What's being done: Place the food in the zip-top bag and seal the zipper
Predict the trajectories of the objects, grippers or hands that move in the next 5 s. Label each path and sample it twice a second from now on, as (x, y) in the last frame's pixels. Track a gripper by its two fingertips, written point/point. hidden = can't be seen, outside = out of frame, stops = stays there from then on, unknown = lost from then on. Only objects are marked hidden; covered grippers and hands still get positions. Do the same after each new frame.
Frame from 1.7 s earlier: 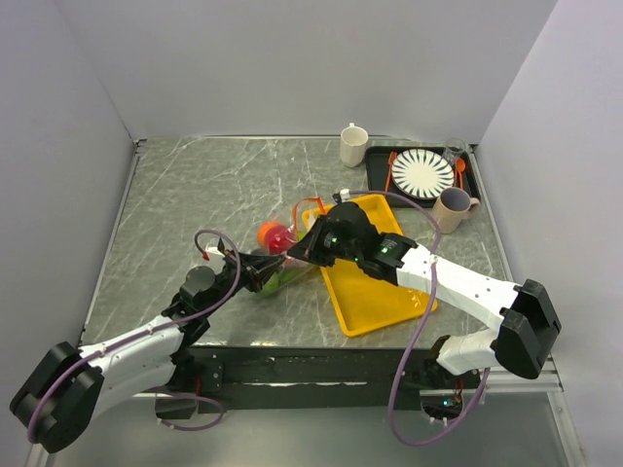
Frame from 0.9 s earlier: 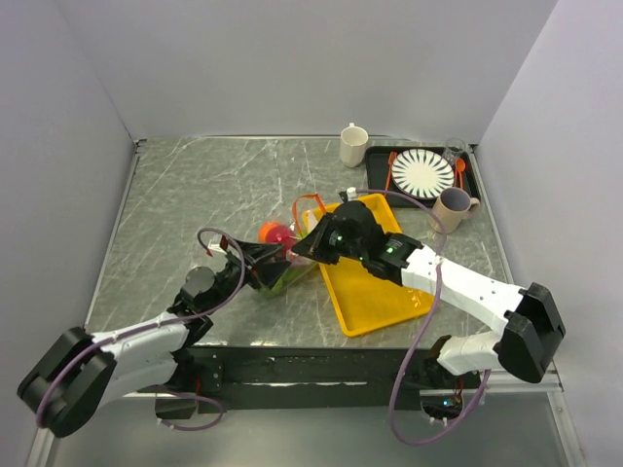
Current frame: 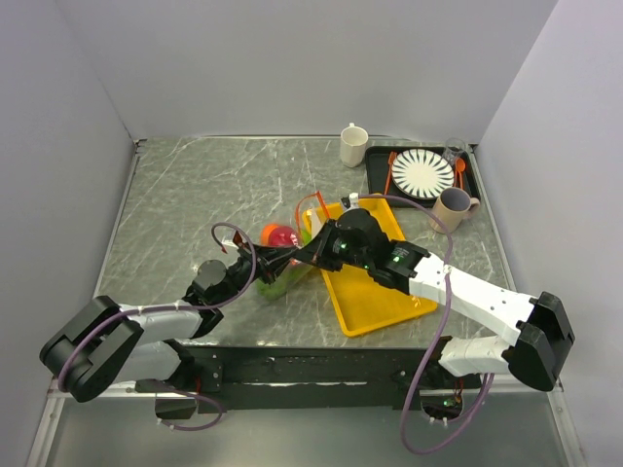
robot's left gripper: (298, 249)/(298, 248) (295, 252)/(295, 252) (293, 254)/(293, 254) (291, 257)/(291, 257) (287, 263)/(287, 263) (288, 267)/(288, 267) stops
robot's right gripper: (297, 255)/(297, 255) (296, 255)/(296, 255) (296, 253)/(296, 253) (296, 252)/(296, 252) (297, 251)/(297, 252) (298, 245)/(299, 246) (294, 242)/(306, 249) (289, 254)/(298, 259) (291, 259)/(299, 263) stops

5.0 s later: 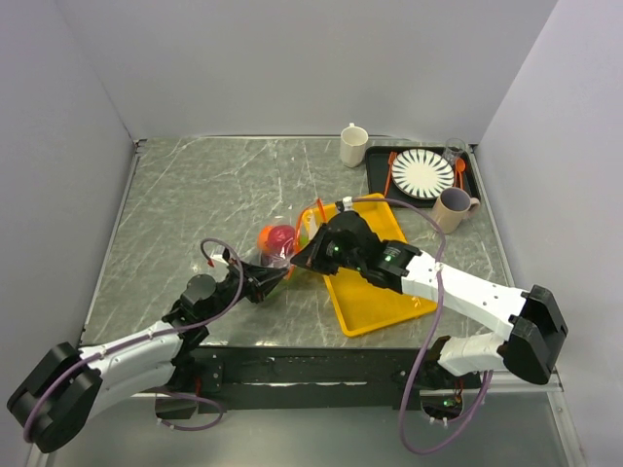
robot's left gripper: (287, 270)/(287, 270) (280, 271)/(280, 271) (276, 273)/(276, 273) (274, 274)/(274, 274) (268, 276)/(268, 276) (265, 277)/(265, 277) (263, 277)/(263, 277) (264, 278)/(264, 278) (259, 263)/(266, 242) (240, 235)/(265, 219) (223, 205)/(253, 191)
robot's right gripper: (295, 259)/(295, 259) (303, 247)/(303, 247) (314, 236)/(314, 236) (323, 229)/(323, 229) (330, 222)/(330, 222) (333, 215)/(333, 215) (335, 210)/(336, 210) (336, 188)/(351, 197) (362, 187)/(381, 195) (368, 215)/(389, 221) (372, 226)/(400, 232)

